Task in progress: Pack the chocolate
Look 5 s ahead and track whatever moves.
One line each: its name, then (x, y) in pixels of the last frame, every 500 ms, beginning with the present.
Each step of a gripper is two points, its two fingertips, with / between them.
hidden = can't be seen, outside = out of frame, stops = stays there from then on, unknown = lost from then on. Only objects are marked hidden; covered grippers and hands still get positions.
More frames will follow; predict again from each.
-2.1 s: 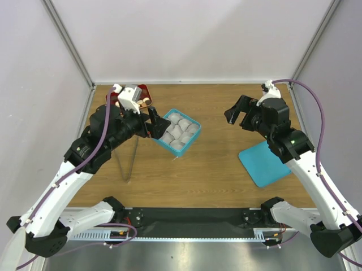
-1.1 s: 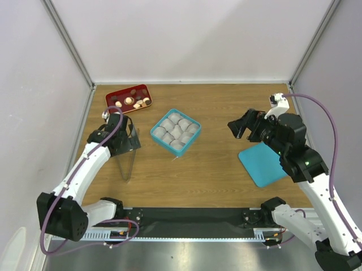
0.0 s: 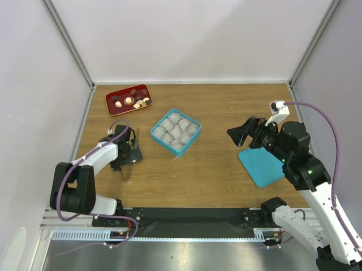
metal tongs: (125, 153) (129, 151) (131, 148) (132, 146) (132, 145) (132, 137) (126, 128) (123, 108) (126, 92) (127, 94) (127, 96)
robot's left gripper: (120, 169)/(138, 161) (124, 166)/(139, 159) (125, 161)/(142, 155) (125, 158)/(142, 153) (125, 155)/(140, 152) (127, 147)/(139, 144) (124, 143)/(135, 141) (116, 107)/(126, 105) (120, 103)/(129, 101) (122, 105)/(130, 103) (123, 106)/(131, 105)

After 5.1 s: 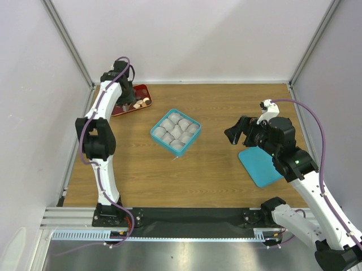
metal tongs: (127, 97) (128, 101) (127, 103) (131, 100) (147, 109) (160, 133) (161, 148) (162, 148) (162, 148) (153, 126) (144, 105)
round white swirl chocolate: hidden hidden hidden hidden hidden (175, 124) (179, 142) (180, 143) hidden hidden hidden
robot's left gripper: (123, 106)/(131, 105) (123, 108)/(131, 107) (125, 108)/(130, 107) (123, 104)/(128, 103) (147, 116)/(153, 117) (154, 139)/(159, 141) (155, 154)/(160, 156) (158, 152)/(163, 154) (156, 152)/(162, 154) (156, 152)/(163, 154) (149, 109)/(159, 111)
robot's right gripper: (226, 131)/(244, 131) (227, 130)/(245, 130) (228, 129)/(246, 129) (229, 130)/(247, 130) (233, 132)/(252, 133) stops

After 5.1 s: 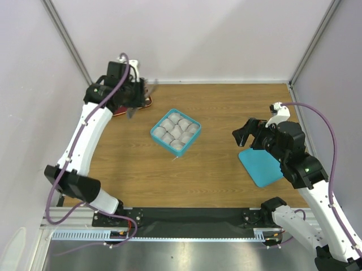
metal tongs: (142, 99) (118, 100) (115, 105) (117, 108) (117, 108) (117, 109) (118, 107) (121, 104) (133, 106) (146, 123) (159, 140)
robot's left gripper: (136, 102)/(146, 102) (107, 112)/(116, 109) (112, 116)/(121, 112) (114, 114)/(122, 112) (114, 114)/(121, 112) (115, 115)/(120, 114) (117, 115)/(122, 114) (117, 110)/(122, 109) (143, 111)/(149, 111) (156, 143)/(161, 144) (155, 146)/(160, 147)

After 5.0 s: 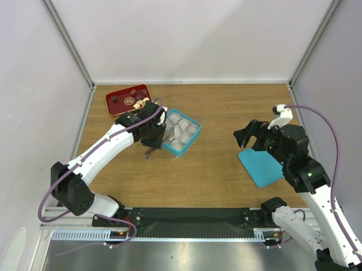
metal tongs: (160, 142) (159, 144) (158, 141) (152, 122) (119, 100) (115, 99) (114, 101) (115, 102) (116, 104) (123, 102) (134, 114)
cream-colored chocolate: (171, 133) (169, 136) (167, 139) stops
robot's left gripper: (155, 146)/(160, 147) (154, 147)/(160, 148) (152, 146)/(160, 148) (149, 123)/(158, 124) (114, 112)/(124, 109) (112, 109)/(121, 105) (112, 111)/(120, 108) (114, 109)/(120, 107) (115, 110)/(120, 108) (118, 107)/(123, 106) (149, 121)/(155, 122)

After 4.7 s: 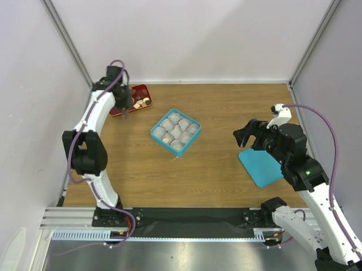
metal tongs: (126, 101) (138, 121) (149, 138) (150, 139) (151, 141) (144, 120) (134, 95) (130, 91) (131, 95) (131, 96) (131, 98)
dark square chocolate: hidden hidden (159, 124) (160, 129) (160, 133) stops
robot's left gripper: (125, 108)/(131, 107) (147, 128)/(153, 129) (145, 141)/(151, 141) (147, 143)/(153, 143) (146, 143)/(153, 144) (144, 137)/(152, 138) (127, 100)/(136, 99) (124, 100)/(133, 99) (127, 101)/(135, 101) stops

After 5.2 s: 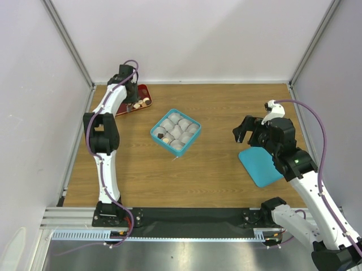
metal tongs: (131, 98) (130, 93) (150, 103) (161, 128) (167, 136) (171, 141) (171, 136) (165, 125) (136, 97) (135, 97) (136, 102)
brown oval chocolate: hidden hidden (162, 94) (176, 118) (183, 127) (187, 133) (187, 137) stops
robot's left gripper: (128, 103)/(134, 103) (128, 102)/(133, 101) (145, 103)/(150, 104) (158, 132)/(163, 133) (163, 143)/(168, 145) (167, 146)/(172, 147) (166, 145)/(172, 147) (162, 125)/(170, 127) (131, 106)/(139, 105) (130, 103)/(138, 103) (131, 107)/(139, 107)

